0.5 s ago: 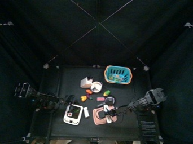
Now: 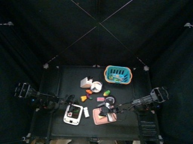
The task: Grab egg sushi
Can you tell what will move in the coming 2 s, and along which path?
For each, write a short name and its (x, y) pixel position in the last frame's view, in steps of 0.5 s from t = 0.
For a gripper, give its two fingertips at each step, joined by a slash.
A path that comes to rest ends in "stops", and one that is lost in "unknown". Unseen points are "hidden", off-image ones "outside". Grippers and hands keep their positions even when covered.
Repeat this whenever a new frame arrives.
right gripper: (102, 108)/(104, 117) (104, 108)/(105, 117) (103, 109)/(105, 118) (103, 111)/(105, 118) (103, 112)/(105, 118)

